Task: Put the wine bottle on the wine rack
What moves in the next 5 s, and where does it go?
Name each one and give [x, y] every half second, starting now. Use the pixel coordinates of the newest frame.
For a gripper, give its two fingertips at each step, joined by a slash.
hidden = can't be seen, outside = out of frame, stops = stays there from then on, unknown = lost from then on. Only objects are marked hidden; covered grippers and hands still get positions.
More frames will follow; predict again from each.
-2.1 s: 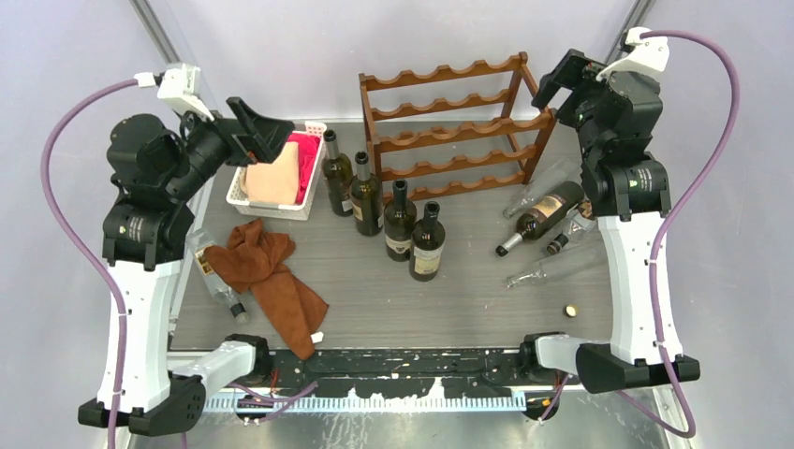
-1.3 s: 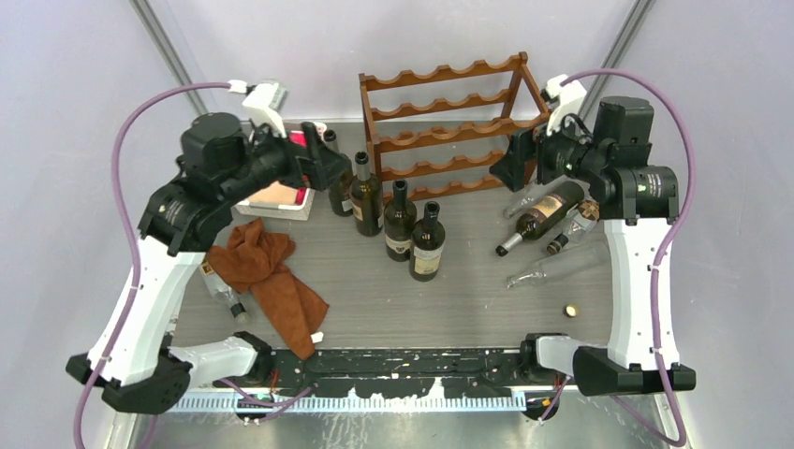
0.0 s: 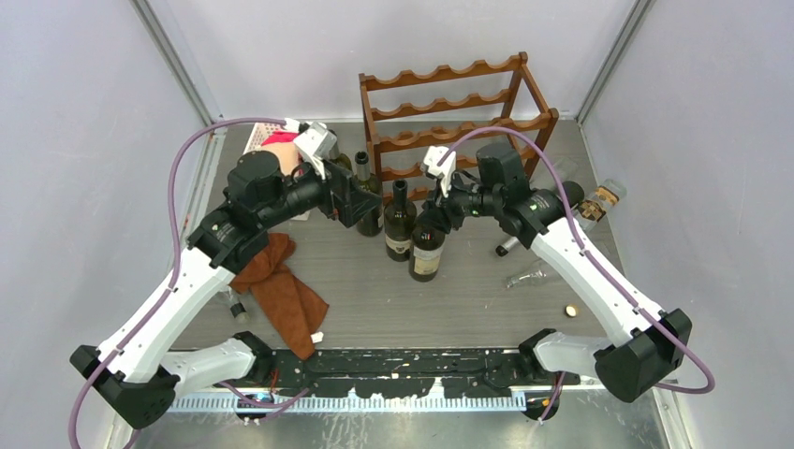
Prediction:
wine bottle with cream label: [427, 246] [434, 260] [440, 274] [432, 272] [428, 271] [419, 280] [411, 291] [412, 298] stops
robot's left gripper: [356, 176]/[382, 198] [385, 216]/[401, 246] [410, 273]/[422, 311] [411, 264]/[428, 301] [417, 272]/[429, 299] [393, 283]/[403, 310] [386, 298]/[391, 327] [392, 300]/[393, 328] stops
robot's right gripper: [416, 220]/[421, 208] [440, 233]/[447, 222] [453, 221]/[462, 215] [451, 214]/[458, 209] [448, 215]/[455, 210] [449, 240]/[468, 221] [455, 256]/[465, 215] [460, 300]/[450, 258] [444, 305]/[433, 264] [440, 307]/[428, 267] [441, 308]/[430, 270]

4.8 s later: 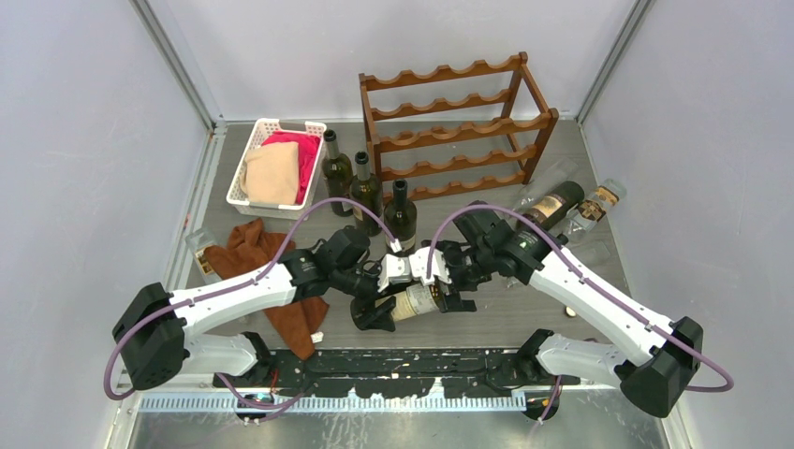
wine bottle with cream label: [412, 301] [413, 304] [420, 304] [443, 303] [468, 288] [477, 254] [467, 226] [458, 208] [453, 199] [444, 192] [437, 180]
robot's left gripper: [395, 299]/[395, 328] [395, 301]/[396, 329] [398, 286]/[399, 324] [369, 260]/[379, 303] [373, 218]/[396, 254] [361, 198]/[390, 230] [360, 172]/[393, 201] [367, 138]/[402, 166] [360, 130]/[394, 152] [355, 126]/[389, 140] [349, 114]/[382, 126]
robot's right gripper: [441, 309]/[430, 269] [441, 309]/[432, 276] [447, 313]/[441, 278] [472, 323]/[475, 288] [493, 319]/[509, 289] [490, 287]/[515, 265] [468, 253]/[495, 240] [457, 234]/[484, 225] [451, 224]/[478, 217] [441, 217]/[468, 210] [433, 203]/[460, 199]

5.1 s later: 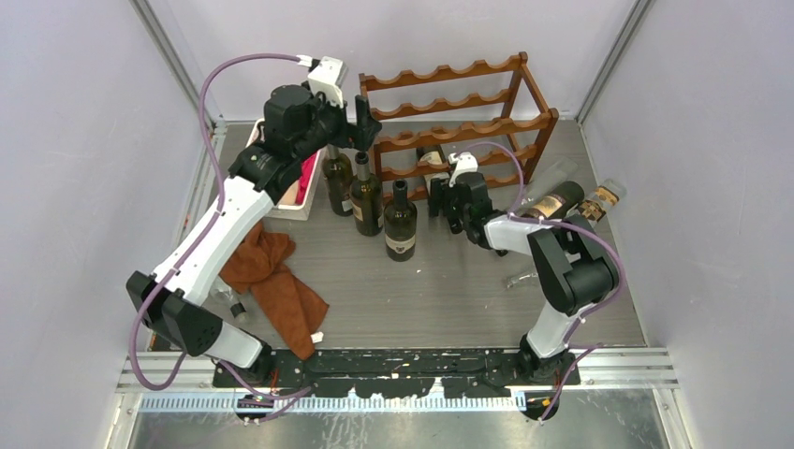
robot's left gripper: [348, 113]/[381, 124] [350, 108]/[382, 118] [350, 105]/[381, 113] [349, 102]/[379, 104] [351, 90]/[373, 86] [356, 107]/[373, 104] [362, 108]/[373, 107] stops
robot's right gripper: [432, 199]/[458, 196] [428, 190]/[454, 188] [426, 183]/[456, 181] [429, 188]/[461, 183] [438, 186]/[470, 181] [440, 195]/[471, 191] [442, 202]/[467, 200] [441, 202]/[456, 202] [437, 203]/[450, 203] stops

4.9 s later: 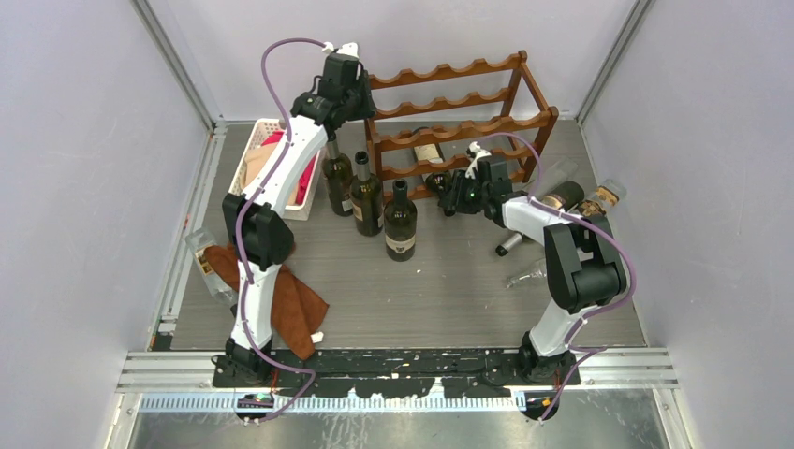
robot's left gripper: [367, 109]/[375, 108] [368, 109]/[376, 108] [368, 109]/[376, 108] [369, 110]/[376, 108] [369, 110]/[377, 109] [369, 110]/[377, 108] [369, 109]/[377, 108] [363, 113]/[386, 110] [360, 105]/[386, 100] [350, 87]/[378, 85] [340, 140]/[364, 152]
robot's right gripper: [440, 204]/[449, 205] [439, 200]/[449, 201] [437, 200]/[447, 201] [437, 198]/[446, 199] [438, 197]/[448, 197] [438, 196]/[448, 196] [436, 189]/[446, 189] [430, 185]/[453, 186] [429, 188]/[454, 184] [437, 197]/[461, 183] [444, 237]/[457, 202]

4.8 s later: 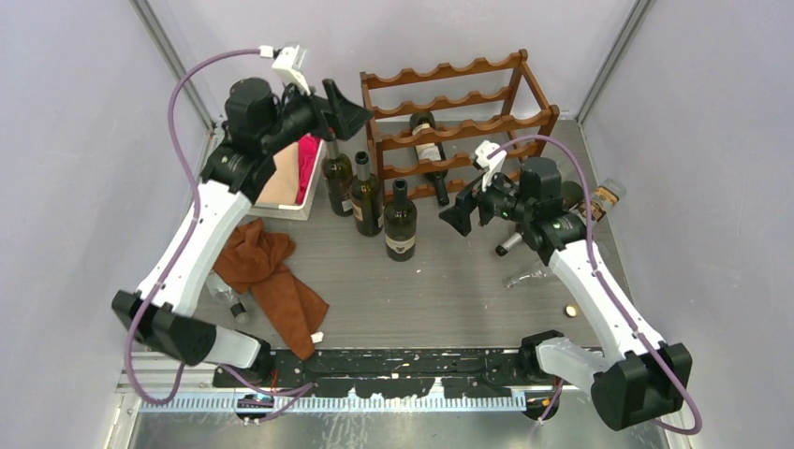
wine bottle with emblem label: [399, 224] [399, 224] [399, 224] [400, 225] [403, 229] [412, 237] [428, 250] stops
robot's left gripper: [344, 107]/[372, 112] [335, 190]/[355, 204] [328, 229]/[349, 240] [330, 230]/[352, 242] [337, 230]/[358, 244] [373, 241]/[388, 270] [412, 237]/[420, 270] [425, 241]/[432, 276] [434, 249]/[438, 285] [440, 246]/[444, 282] [440, 249]/[444, 277]
robot's right gripper: [440, 214]/[462, 189] [444, 251]/[451, 210] [414, 230]/[420, 193] [391, 217]/[400, 183] [384, 202]/[388, 191] [400, 213]/[405, 201] [418, 214]/[422, 202] [421, 210]/[426, 199] stops

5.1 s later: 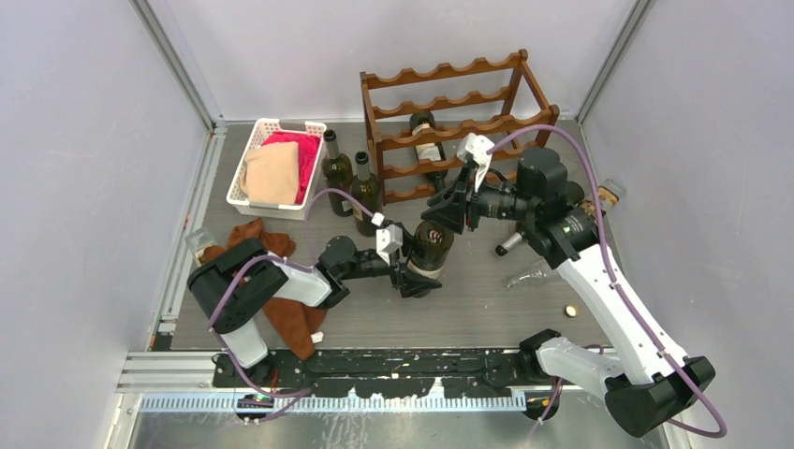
wine bottle with emblem label: [429, 253] [414, 262] [409, 272] [408, 281] [408, 281] [408, 282] [417, 284] [437, 284] [450, 270] [451, 247] [447, 232]
robot's left gripper: [437, 252]/[441, 280] [411, 261]/[417, 289] [396, 270]/[399, 298] [395, 278]/[395, 307] [395, 277]/[395, 306] [396, 276]/[397, 306] [400, 271]/[401, 308] [395, 256]/[401, 296] [381, 140]/[409, 166] [339, 86]/[372, 81] [340, 87]/[371, 81]
robot's right gripper: [423, 213]/[427, 201] [438, 240]/[454, 200] [448, 261]/[451, 214] [446, 284]/[435, 241] [439, 291]/[430, 250] [434, 291]/[425, 254] [440, 293]/[433, 259] [461, 302]/[465, 268] [465, 292]/[482, 267] [454, 264]/[476, 250] [440, 242]/[463, 236]

